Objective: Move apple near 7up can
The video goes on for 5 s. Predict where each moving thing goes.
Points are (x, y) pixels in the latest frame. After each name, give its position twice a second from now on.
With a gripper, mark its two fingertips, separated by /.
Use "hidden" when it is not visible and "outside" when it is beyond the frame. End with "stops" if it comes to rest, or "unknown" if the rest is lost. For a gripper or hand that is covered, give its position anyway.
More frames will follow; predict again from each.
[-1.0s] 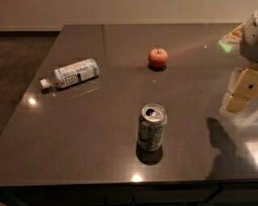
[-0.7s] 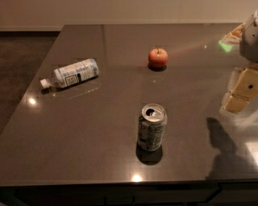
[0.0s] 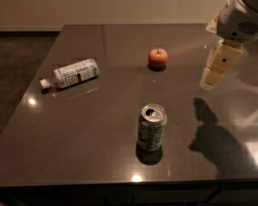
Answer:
robot gripper: (206, 87)/(206, 29) (190, 78)/(195, 29) (178, 72)/(188, 31) (170, 71)/(183, 35) (161, 71)/(175, 37) (155, 71)/(169, 40) (152, 69)/(166, 41) (150, 69)/(164, 45) (152, 67)/(156, 54) (153, 68)/(158, 54) (158, 69)/(162, 53)

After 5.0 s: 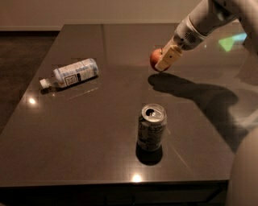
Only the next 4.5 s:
red apple: (161, 60) (167, 68) (174, 77) (178, 88) (177, 97) (174, 104) (171, 109) (169, 110) stops
robot gripper: (158, 69)/(162, 53) (167, 77)/(167, 59) (176, 87)/(172, 67) (182, 100)/(173, 76) (183, 109)/(170, 85) (181, 118)/(166, 93) (177, 122)/(162, 97) (175, 123)/(161, 98) (174, 124)/(160, 99) (185, 131)/(160, 89)

